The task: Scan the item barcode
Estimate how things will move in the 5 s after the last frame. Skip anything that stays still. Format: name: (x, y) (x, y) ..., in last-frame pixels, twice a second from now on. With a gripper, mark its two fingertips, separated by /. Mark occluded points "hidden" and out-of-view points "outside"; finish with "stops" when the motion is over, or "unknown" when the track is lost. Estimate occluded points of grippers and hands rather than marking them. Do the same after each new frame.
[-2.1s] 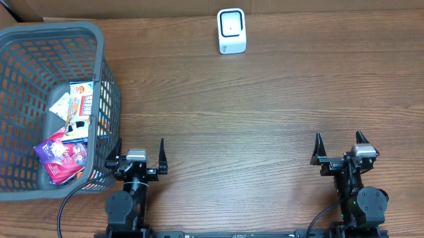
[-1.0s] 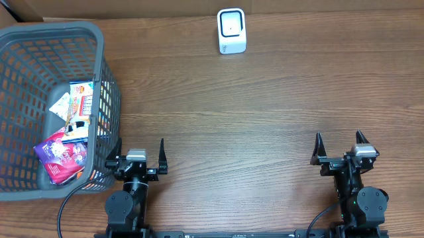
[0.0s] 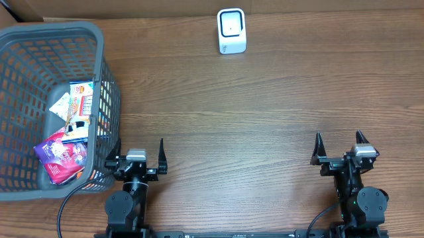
yellow snack bag: (83, 112) (83, 112) (83, 112) (83, 112) (83, 112) (83, 112) (83, 112) (83, 112) (83, 111) (79, 103) (72, 69)
robot's left gripper: (121, 139)/(157, 140) (154, 137)/(186, 151) (144, 114)/(182, 137) (111, 56)/(159, 76) (25, 103)/(78, 81) (24, 115)/(63, 88) (35, 99)/(69, 76) (55, 104)/(87, 88) (74, 126)/(102, 112) (87, 121)/(88, 121) (53, 79)/(53, 79)

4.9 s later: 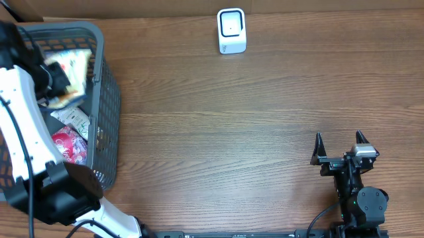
yellow snack bag: (65, 79) (121, 49) (232, 102) (232, 140) (233, 143) stops
pink and purple pouch: (62, 155) (62, 155) (62, 155) (62, 155) (62, 155) (62, 155) (62, 155) (63, 154) (60, 150) (52, 129) (98, 101)
robot's left gripper: (60, 90)/(60, 90) (125, 67)/(126, 67) (229, 115)/(229, 115) (216, 145)/(230, 149) (108, 63)/(156, 57) (16, 138)/(43, 104) (67, 184)/(78, 152) (66, 183)/(73, 159) (71, 171)/(71, 170) (17, 140)/(18, 140) (113, 116)/(113, 116)

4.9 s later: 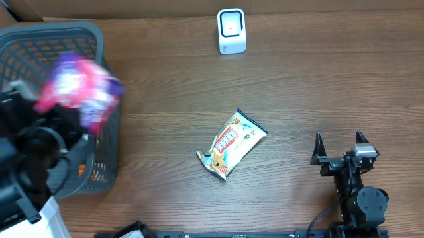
pink and purple pouch: (79, 93) (172, 134) (184, 137) stops
white tube with gold cap: (79, 123) (79, 123) (79, 123) (79, 123) (79, 123) hidden hidden (70, 114) (77, 126) hidden (77, 130)
robot's left gripper: (83, 116)/(83, 116) (178, 139)/(178, 139) (156, 143)/(188, 136) (3, 115)/(37, 73) (44, 132)/(66, 103) (88, 143)/(108, 120) (98, 139)/(103, 133) (70, 122)/(76, 116) (16, 117)/(42, 86) (67, 148)/(90, 122) (80, 163)/(101, 138)

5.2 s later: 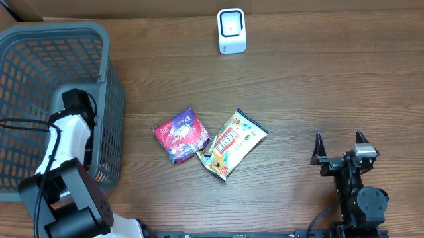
white tube with gold cap: (77, 130) (77, 130) (77, 131) (76, 130) (75, 127) (73, 123) (71, 111) (68, 86) (85, 60) (139, 74) (208, 91)
robot's left gripper: (84, 167)/(104, 142) (91, 159)/(99, 149) (89, 155)/(98, 146) (67, 129)/(76, 119) (58, 120)/(68, 111) (53, 115)/(62, 105) (43, 103)/(53, 92) (34, 81)/(44, 69) (49, 63)/(59, 52) (96, 65)/(107, 57) (187, 67)/(199, 65)

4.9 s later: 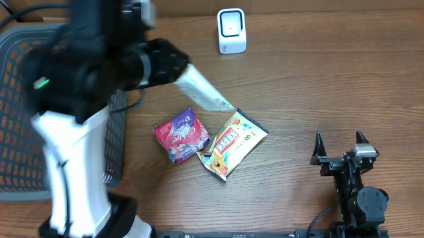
white tube with gold cap: (201, 87) (256, 117) (280, 134) stops
robot's left gripper: (175, 66)/(188, 63) (246, 90)/(258, 91) (276, 108)/(288, 110) (253, 72)/(288, 75) outside/(38, 17) outside outside outside outside outside/(9, 5) (15, 119)/(41, 83)

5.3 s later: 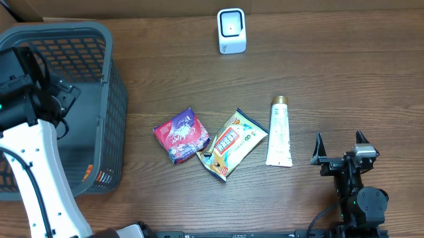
small orange packet: (97, 175) (97, 175) (97, 175) (97, 175) hidden hidden (65, 127) (90, 103) (201, 108) (258, 151) (276, 174)
robot's left gripper: (43, 131)/(65, 96) (69, 156)/(90, 125) (83, 180)/(99, 151) (90, 183)/(103, 154) (95, 171)/(98, 163) (94, 168)/(95, 168) (41, 117)/(41, 117) (80, 83)/(80, 83) (204, 90)/(204, 90) (258, 139)/(258, 139) (253, 149)/(256, 150)

